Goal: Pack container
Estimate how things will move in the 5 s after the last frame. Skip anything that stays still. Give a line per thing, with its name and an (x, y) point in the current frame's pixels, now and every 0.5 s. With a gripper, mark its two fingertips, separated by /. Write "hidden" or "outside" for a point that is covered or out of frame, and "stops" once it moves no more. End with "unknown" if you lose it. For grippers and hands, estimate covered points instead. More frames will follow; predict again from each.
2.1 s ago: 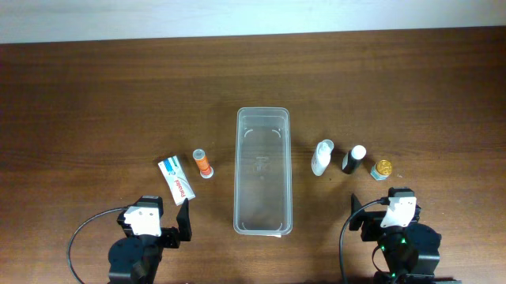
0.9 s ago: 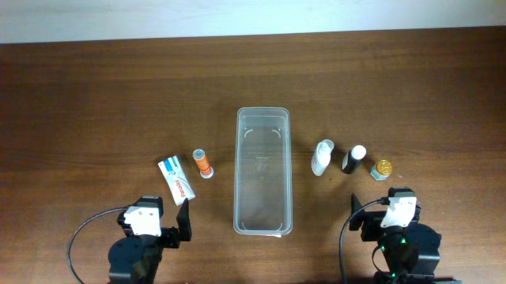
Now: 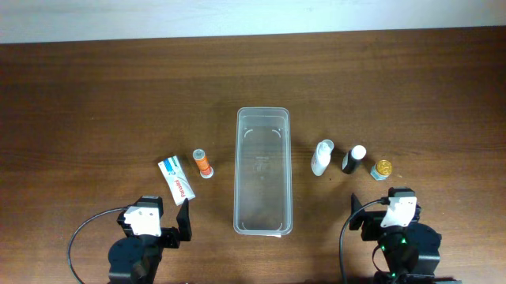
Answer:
white bottle with clear cap: (322, 157) (322, 157) (322, 157) (322, 157) (322, 157) (318, 150) (295, 122) (262, 128) (253, 130) (250, 132) (249, 135)
robot's right gripper: (354, 194)/(393, 193) (346, 184)/(385, 174) (368, 133)/(411, 132) (319, 136)/(355, 138) (317, 150)/(330, 151) (323, 149)/(328, 149) (292, 122)/(297, 121) (258, 129)/(263, 129) (252, 127)/(257, 127) (249, 128)/(258, 129) (245, 126)/(266, 127)

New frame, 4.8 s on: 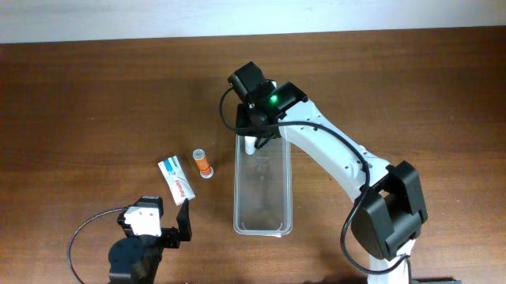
dark bottle with white cap: hidden hidden hidden hidden (353, 158) (353, 151) (338, 146) (308, 143) (277, 140) (267, 139) (267, 139)
robot's right gripper: (244, 125)/(260, 127) (277, 124)/(310, 124) (350, 134)/(381, 142) (341, 151)/(364, 156) (347, 151)/(360, 155) (352, 154)/(358, 156) (325, 126)/(331, 127) (281, 127)/(287, 127) (266, 134)/(271, 133) (263, 133)/(276, 132) (352, 121)/(385, 127)

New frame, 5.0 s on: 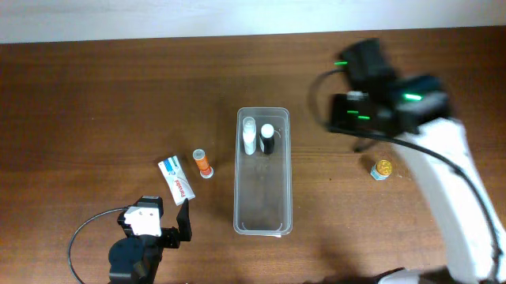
robot's right gripper: (342, 119)/(374, 125) (385, 149)/(414, 160) (368, 163)/(392, 175) (372, 168)/(384, 175) (371, 166)/(380, 170) (321, 152)/(331, 152) (265, 169)/(274, 166) (258, 177)/(267, 174) (251, 186)/(261, 183) (250, 188)/(259, 185) (251, 194)/(261, 191)

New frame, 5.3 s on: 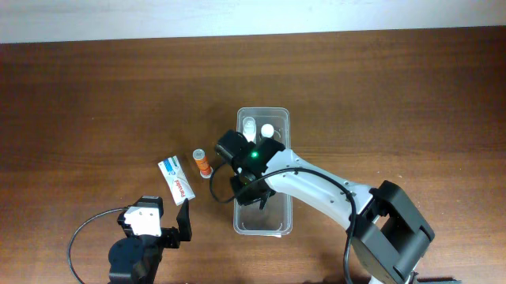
robot's left gripper: (146, 198)/(185, 200) (146, 198)/(185, 200) (146, 198)/(185, 200) (146, 198)/(185, 200) (146, 198)/(185, 200) (144, 196)/(184, 198) (137, 179)/(180, 181) (141, 123)/(184, 123) (172, 134)/(208, 131) (190, 154)/(213, 155) (188, 159)/(210, 159)
robot's right gripper: (247, 195)/(257, 191) (268, 172)/(278, 170) (262, 168)/(275, 166) (263, 169)/(277, 166) (280, 133)/(317, 132) (361, 110)/(400, 129) (376, 109)/(414, 131) stops

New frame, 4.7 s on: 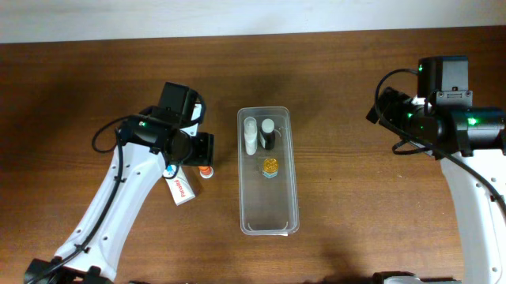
small jar with gold lid: (270, 167) (270, 167) (270, 167) (270, 167) (270, 167) (270, 167) (262, 177) (259, 181) stops
orange tube: (203, 163) (203, 163) (203, 163) (217, 136) (248, 141) (282, 150) (280, 154) (281, 146) (281, 138) stops
robot's left gripper: (183, 153)/(209, 154) (191, 157)/(210, 157) (196, 156)/(205, 156) (203, 126)/(214, 127) (269, 126)/(279, 130) (280, 136)/(289, 140) (283, 133)/(291, 136) (281, 130)/(290, 133) (283, 120)/(291, 123) (280, 119)/(292, 124) (274, 115)/(295, 124)

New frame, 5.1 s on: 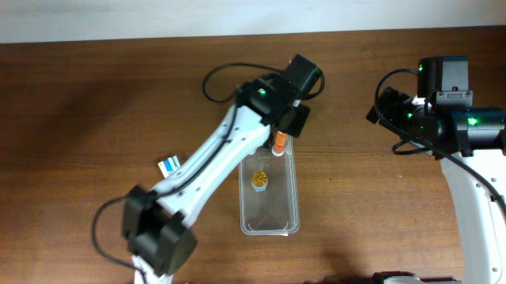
white Panadol box: (176, 180) (176, 180) (176, 180) (176, 180) (176, 180) (186, 173) (211, 170) (220, 203) stops
robot's left gripper: (273, 108)/(296, 118) (234, 137)/(254, 144) (165, 137)/(197, 134) (165, 184)/(191, 172) (172, 196)/(193, 184) (172, 183)/(185, 176) (222, 178)/(241, 175) (237, 182)/(258, 182) (186, 185)/(220, 188) (200, 196)/(227, 203) (201, 201)/(227, 208)

